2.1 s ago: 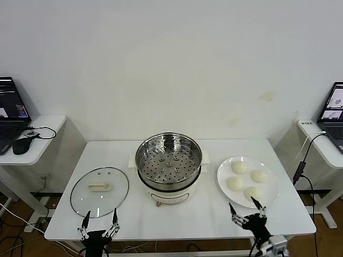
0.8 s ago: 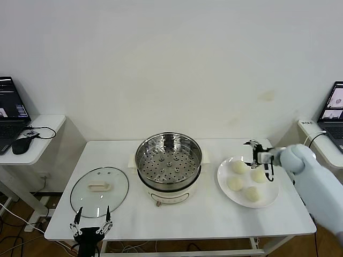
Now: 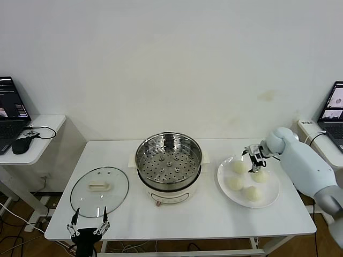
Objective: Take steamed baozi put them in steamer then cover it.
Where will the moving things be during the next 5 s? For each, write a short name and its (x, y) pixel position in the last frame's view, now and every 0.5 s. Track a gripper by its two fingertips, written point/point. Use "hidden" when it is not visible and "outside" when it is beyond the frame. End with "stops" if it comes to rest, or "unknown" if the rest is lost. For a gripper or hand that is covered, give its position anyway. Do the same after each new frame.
white baozi: (240, 167) (240, 167) (241, 161) (242, 156) (238, 141) (208, 123) (176, 137) (169, 144) (166, 147) stops
robot's left gripper: (78, 208)/(104, 207) (78, 208)/(104, 206) (77, 208)/(103, 206) (77, 208)/(103, 206) (80, 205)/(106, 203) (79, 202)/(105, 201) (77, 202)/(103, 200) (76, 202)/(103, 200) (76, 203)/(102, 200) (75, 204)/(101, 201) (67, 197)/(94, 194)
robot's right gripper: (242, 157)/(247, 173) (239, 159)/(243, 174) (240, 162)/(243, 174) (242, 154)/(246, 166) (229, 128)/(234, 141) (191, 121)/(198, 134) (168, 136)/(178, 147) (162, 143)/(174, 150) (160, 144)/(175, 151) (166, 131)/(181, 143) (208, 131)/(219, 149)

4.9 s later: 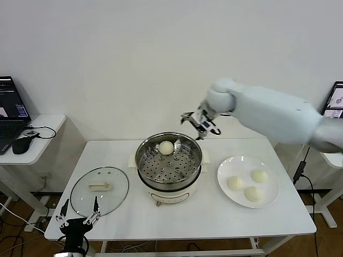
white baozi: (235, 183) (235, 183) (235, 183) (235, 183) (235, 183) (234, 183) (235, 166) (219, 142) (181, 141) (159, 151) (153, 157)
robot's left gripper: (67, 199)/(95, 196) (67, 195)/(93, 192) (63, 199)/(89, 195) (60, 200)/(87, 196) (61, 201)/(87, 197) (61, 202)/(87, 197) (63, 199)/(89, 195) (64, 195)/(90, 191) (60, 194)/(86, 190) stops
robot's right gripper: (198, 128)/(210, 145) (235, 148)/(243, 167) (243, 166)/(249, 185) (235, 172)/(240, 190) (234, 177)/(238, 193) (234, 178)/(237, 190) (236, 161)/(239, 174) (212, 131)/(215, 145) (173, 137)/(174, 152) (156, 147)/(156, 161) (153, 152)/(152, 166)

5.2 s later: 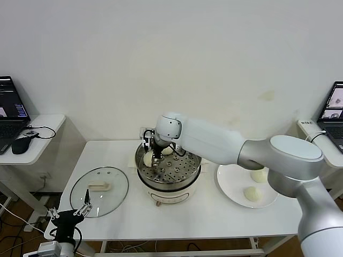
white baozi: (252, 194) (252, 194) (252, 194) (252, 194) (252, 194) (253, 193) (254, 192) (255, 190) (229, 172) (204, 154) (181, 149)
robot's left gripper: (60, 193)/(86, 189) (61, 193)/(88, 189) (65, 191)/(91, 188) (65, 194)/(91, 191) (65, 197)/(91, 194) (64, 198)/(90, 195) (64, 198)/(90, 195) (64, 197)/(90, 194) (65, 194)/(92, 191) (61, 195)/(88, 191) (58, 194)/(85, 190)
robot's right gripper: (154, 150)/(153, 167) (170, 140)/(174, 159) (223, 147)/(229, 167) (253, 169)/(261, 189) (258, 181)/(264, 200) (254, 186)/(259, 204) (252, 188)/(256, 203) (254, 184)/(257, 197) (247, 154)/(250, 167) (204, 131)/(209, 145) (174, 147)/(183, 159)

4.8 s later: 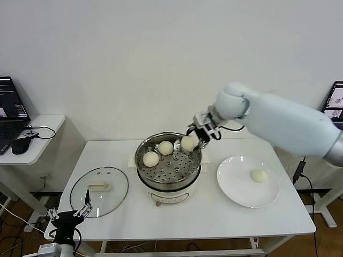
white baozi: (189, 143) (169, 157) (165, 168) (167, 172) stops
robot's left gripper: (60, 194)/(87, 190) (58, 194)/(85, 190) (57, 194)/(84, 189) (59, 194)/(86, 190) (58, 192)/(85, 188) (58, 191)/(85, 188) (59, 193)/(86, 190) (55, 196)/(82, 193) stops
robot's right gripper: (183, 140)/(191, 153) (163, 156)/(174, 166) (160, 167)/(173, 175) (159, 168)/(177, 178) (166, 153)/(182, 167) (203, 143)/(213, 161) (241, 147)/(248, 166) (253, 158)/(258, 176) (259, 167)/(263, 184) (260, 169)/(264, 185) (259, 171)/(262, 183)

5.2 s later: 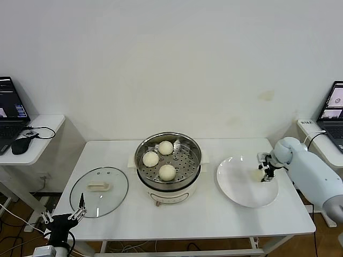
white baozi: (259, 175) (258, 160) (226, 140) (195, 144) (181, 151) (180, 154) stops
robot's left gripper: (54, 197)/(81, 193) (56, 194)/(84, 191) (59, 191)/(86, 188) (60, 191)/(87, 188) (58, 192)/(85, 188) (59, 191)/(86, 187) (58, 191)/(85, 187) (59, 190)/(86, 186) (56, 189)/(84, 187) (57, 182)/(79, 191) (77, 186)/(85, 198)
robot's right gripper: (260, 170)/(262, 182) (257, 153)/(260, 165) (225, 131)/(227, 145) (191, 140)/(192, 154) (180, 147)/(181, 161) (182, 149)/(183, 162) (182, 142)/(183, 160) (183, 132)/(179, 151) (197, 125)/(183, 142) (255, 144)/(233, 151) (305, 175)/(278, 176)

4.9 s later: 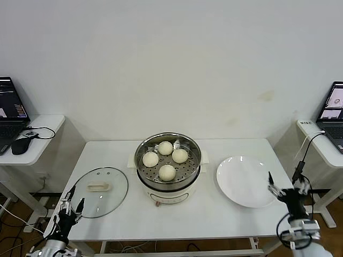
glass lid with cream handle: (99, 192) (99, 192) (99, 192) (99, 192) (99, 192) (99, 192) (96, 190) (87, 186) (85, 168) (119, 154) (146, 150)
robot's left gripper: (74, 186)/(83, 198) (87, 178)/(92, 190) (95, 174)/(98, 186) (95, 170)/(98, 183) (96, 169)/(99, 181) (97, 169)/(99, 178) (97, 173)/(97, 175) (87, 168)/(88, 169) (77, 148)/(77, 149) (117, 133)/(118, 135) (146, 128)/(146, 129)
robot's right gripper: (298, 170)/(272, 172) (322, 190)/(293, 190) (329, 199)/(300, 198) (324, 204)/(296, 202) (319, 206)/(291, 205) (314, 207)/(287, 207) (310, 208)/(284, 207) (305, 204)/(279, 205) (294, 202)/(269, 204) (278, 202)/(255, 205) (267, 201)/(245, 205)

